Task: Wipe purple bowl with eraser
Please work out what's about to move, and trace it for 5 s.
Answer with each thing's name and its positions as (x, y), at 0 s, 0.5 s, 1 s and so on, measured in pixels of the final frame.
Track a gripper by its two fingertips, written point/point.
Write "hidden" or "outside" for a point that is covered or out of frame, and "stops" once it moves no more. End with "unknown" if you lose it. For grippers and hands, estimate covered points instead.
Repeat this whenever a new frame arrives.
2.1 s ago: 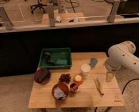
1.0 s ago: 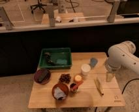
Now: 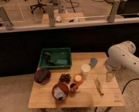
robot's right gripper: (108, 81)/(103, 66) (108, 81)/(103, 66) (104, 77)/(98, 61) (90, 70)/(82, 54) (79, 68)/(70, 52) (79, 68)/(70, 52) (77, 67)/(68, 52) (65, 70)/(56, 57) (57, 73)/(48, 63) stops

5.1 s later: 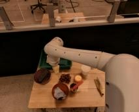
robot's right gripper: (57, 74)/(47, 63) (56, 73)/(46, 63) (55, 73)/(45, 64) (53, 74)/(44, 64) (51, 75)/(41, 66) (49, 76)/(39, 68) (49, 78)/(39, 70) (49, 77)/(39, 70) (50, 75)/(40, 67) (48, 73)/(43, 70) (49, 74)/(42, 69)

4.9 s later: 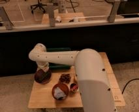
robot's right gripper: (48, 74)/(43, 69) (50, 75)/(40, 67) (50, 76)/(40, 68) (50, 76)/(40, 68) (50, 76)/(41, 68) (50, 76)/(41, 68) (50, 76)/(41, 68) (49, 76)/(42, 70) (49, 76)/(42, 70) (48, 77)/(41, 71) (48, 78)/(41, 72)

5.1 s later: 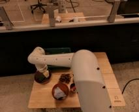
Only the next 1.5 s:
robot's right gripper: (48, 78)/(41, 72) (48, 78)/(41, 72) (48, 78)/(43, 73) (47, 75)/(43, 72)

